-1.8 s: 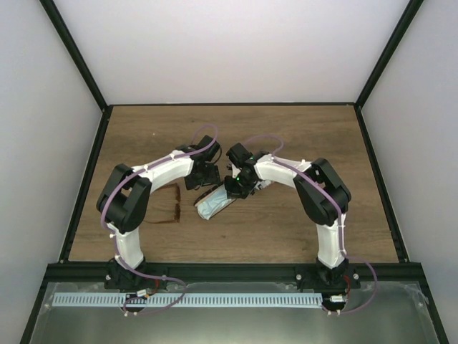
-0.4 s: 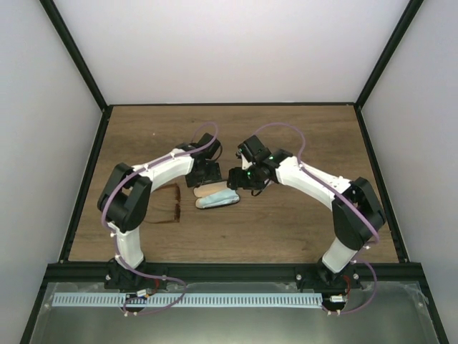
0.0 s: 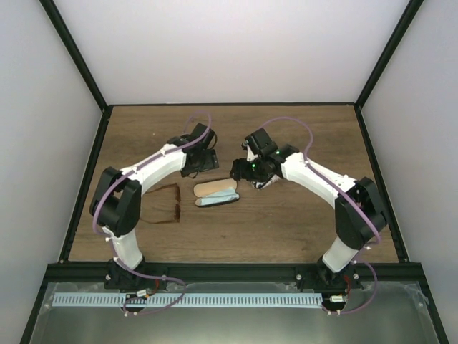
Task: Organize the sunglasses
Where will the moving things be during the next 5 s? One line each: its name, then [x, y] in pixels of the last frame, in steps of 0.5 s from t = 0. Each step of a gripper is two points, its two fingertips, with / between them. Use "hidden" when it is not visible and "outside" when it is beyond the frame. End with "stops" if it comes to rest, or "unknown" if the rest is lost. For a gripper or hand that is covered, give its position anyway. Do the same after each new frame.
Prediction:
brown sunglasses: [170, 204] [170, 204] [170, 204] [170, 204] [170, 204] [167, 197] [161, 181] [174, 161] [203, 159] [212, 170] [213, 182]
left gripper: [201, 173]/[215, 169] [185, 172]/[193, 163] [153, 218]/[168, 194] [156, 236]/[166, 210] [164, 229]/[169, 210] [167, 215]/[170, 209] [161, 200]/[164, 195] [170, 180]/[170, 176] [195, 176]/[194, 173] [205, 184]/[203, 182] [205, 195]/[203, 192]
right gripper: [231, 178]/[232, 168] [223, 170]/[227, 158] [184, 183]/[180, 175] [185, 171]/[178, 161] [193, 162]/[183, 150] [198, 165]/[190, 153] [208, 164]/[202, 153] [235, 157]/[230, 147] [249, 154]/[245, 145] [250, 157]/[245, 149] [251, 161]/[246, 153]

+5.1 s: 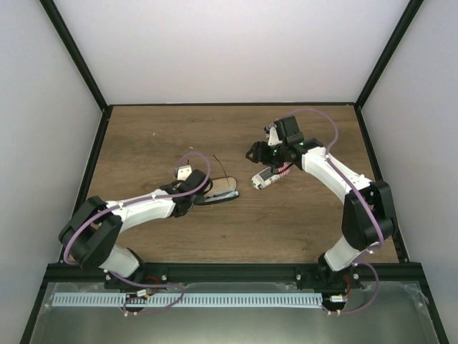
brown sunglasses: [213, 185] [215, 181] [213, 165] [214, 163] [217, 163] [216, 163] [215, 159] [218, 161] [222, 162] [222, 160] [218, 150]
left gripper: [205, 198]/[203, 195] [207, 194]/[206, 191] [208, 179]/[206, 177] [207, 178]/[205, 175] [209, 178]/[208, 175] [209, 177]/[207, 174] [208, 174]/[207, 172] [210, 176]/[209, 173] [214, 175]/[213, 173] [216, 172]/[214, 169] [217, 160]/[215, 157]
right gripper: [251, 162]/[246, 154] [253, 167]/[248, 159] [258, 171]/[254, 159] [250, 173]/[245, 150] [239, 169]/[234, 146] [236, 165]/[230, 144] [240, 137]/[231, 127] [232, 138]/[230, 135] [218, 149]/[216, 146] [224, 150]/[222, 146] [250, 137]/[243, 128]

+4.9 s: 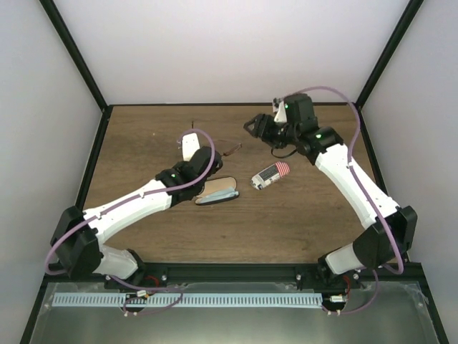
left gripper: [217, 161]/[215, 158] [218, 159]/[216, 156] [219, 159]/[217, 156] [221, 160]/[218, 156] [219, 163]/[214, 152] [207, 167]/[200, 151] [197, 162]/[190, 149] [200, 151]/[194, 141] [217, 145]/[212, 137] [230, 146]/[226, 139] [236, 147]/[233, 141]
right gripper: [250, 135]/[243, 126] [247, 148]/[238, 140] [242, 148]/[237, 142] [239, 147]/[237, 143] stops

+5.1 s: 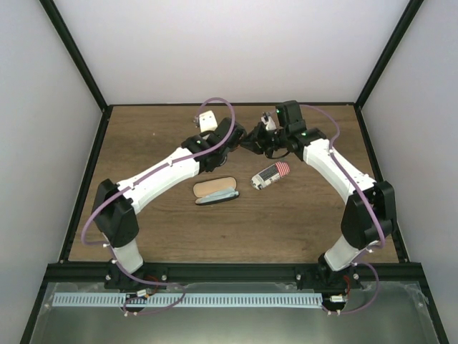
brown sunglasses: [224, 149] [221, 147] [223, 147] [223, 152] [220, 164] [225, 166] [227, 163] [224, 163] stops
left gripper: [238, 147]/[234, 141] [228, 145]/[224, 140] [222, 149]/[218, 143] [222, 150]/[220, 145] [222, 142]/[221, 139] [219, 140]/[219, 137] [224, 155]/[224, 153] [227, 164]/[227, 162] stops

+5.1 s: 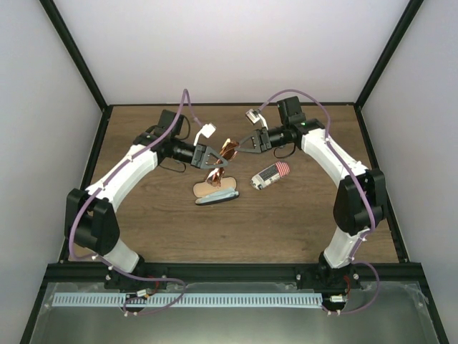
brown sunglasses: [223, 163] [222, 161] [220, 158] [226, 166] [231, 173] [233, 176] [231, 187] [230, 197] [232, 198] [236, 197] [239, 196]
glasses case with tan lining and blue cloth: [216, 191] [216, 191] [216, 191] [216, 191] [216, 191] [216, 196] [216, 202] [219, 207] stops
left gripper: [228, 164]/[228, 162] [230, 164]/[230, 161] [215, 137]/[215, 134] [196, 144]/[195, 138] [213, 164]/[212, 159] [215, 178]/[215, 174] [216, 186]/[215, 183] [220, 187]/[219, 185] [222, 191]/[222, 188] [220, 198]/[219, 195] [217, 205]/[217, 201]
right gripper: [235, 150]/[235, 147] [234, 149]/[235, 146] [235, 148]/[235, 145] [242, 159]/[242, 156] [247, 167]/[247, 165] [248, 171]/[248, 169] [247, 180]/[247, 177] [246, 188]/[246, 185] [248, 189]/[248, 186] [252, 188]/[252, 185] [255, 186]/[255, 184]

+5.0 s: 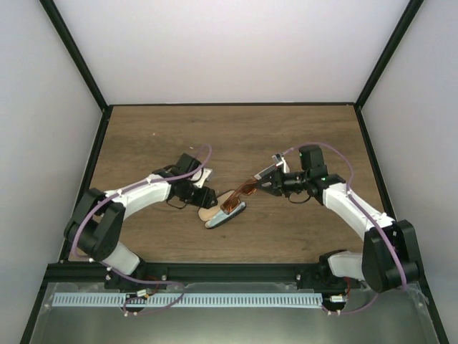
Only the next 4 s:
brown sunglasses: [239, 196] [238, 196] [237, 195] [235, 188] [234, 182] [229, 188] [227, 198] [224, 203] [222, 200]
glasses case with tan lining and blue cloth: [222, 209] [223, 208] [223, 200] [224, 203] [224, 201] [223, 199] [223, 200] [220, 200] [218, 200]
left gripper: [217, 205]/[217, 201] [215, 206]/[215, 202] [212, 200]/[212, 196] [207, 194]/[208, 189] [201, 196]/[203, 189] [198, 196]/[198, 189] [205, 187]/[206, 179] [214, 181]/[215, 174] [219, 186]/[220, 179]
right gripper: [255, 186]/[255, 183] [254, 187]/[254, 184] [252, 185]/[252, 183] [250, 178]/[250, 175] [248, 173]/[248, 170] [244, 181]/[244, 178] [241, 192]/[241, 189] [239, 198]/[238, 195] [235, 193]/[235, 191]

